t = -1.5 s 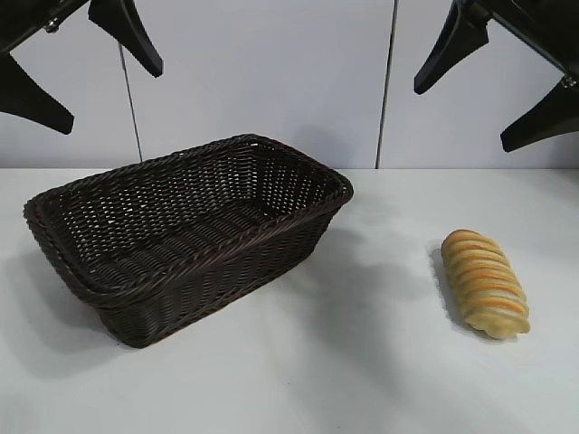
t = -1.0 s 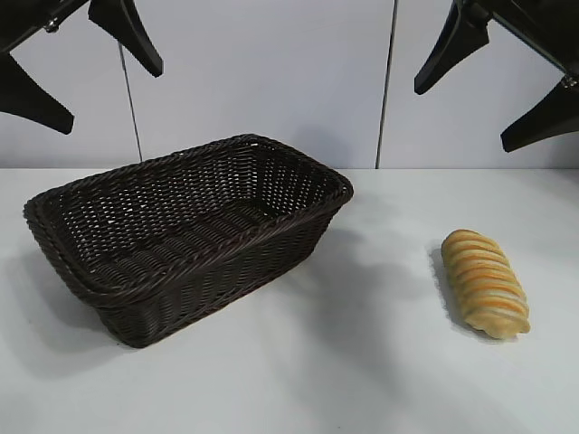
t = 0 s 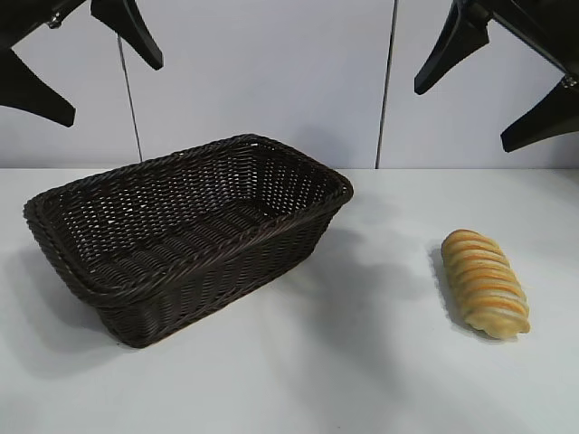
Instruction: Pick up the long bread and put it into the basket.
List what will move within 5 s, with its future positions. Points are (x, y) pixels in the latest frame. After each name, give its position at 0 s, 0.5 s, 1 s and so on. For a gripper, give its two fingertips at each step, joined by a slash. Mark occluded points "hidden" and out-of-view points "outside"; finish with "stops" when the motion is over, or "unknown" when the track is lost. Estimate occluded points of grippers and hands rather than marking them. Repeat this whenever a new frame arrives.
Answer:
dark wicker basket: (187, 236) (187, 236) (187, 236) (187, 236) (187, 236) (199, 236) (212, 236) (223, 171) (264, 241) (263, 256) (263, 256)
left gripper: (160, 68)/(71, 124) (132, 119)/(42, 165) (104, 171)/(12, 205) (102, 216)/(7, 252) (119, 256)/(19, 302) (106, 256)/(40, 282) (92, 257)/(61, 262) (105, 178)/(74, 182) (147, 239)/(122, 241) (174, 234)/(105, 233) (156, 169)/(63, 191)

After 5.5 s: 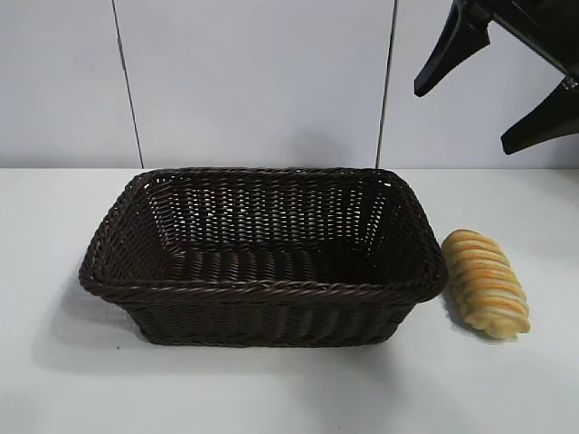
right gripper: (417, 94)/(505, 152) (417, 94)/(505, 152) (417, 94)/(505, 152) (417, 95)/(505, 153) (417, 96)/(505, 154) (418, 99)/(507, 155) (426, 117)/(516, 165) (438, 163)/(528, 198) (450, 210)/(540, 231) (460, 249)/(547, 260) (466, 260)/(528, 268)

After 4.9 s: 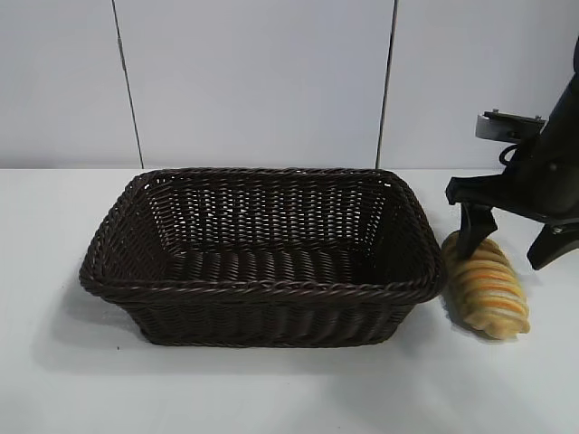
long ridged bread: (485, 284) (486, 283) (453, 231) (420, 180) (372, 153) (311, 157) (289, 202) (283, 247) (270, 250) (270, 259) (270, 259)
right gripper: (462, 259)/(534, 268) (481, 267)/(501, 267) (446, 214)/(465, 214) (410, 160)/(430, 160) (360, 132)/(379, 131) (296, 144)/(307, 138) (274, 194)/(282, 185) (269, 248)/(284, 234) (245, 230)/(288, 202) (219, 127)/(280, 98) outside

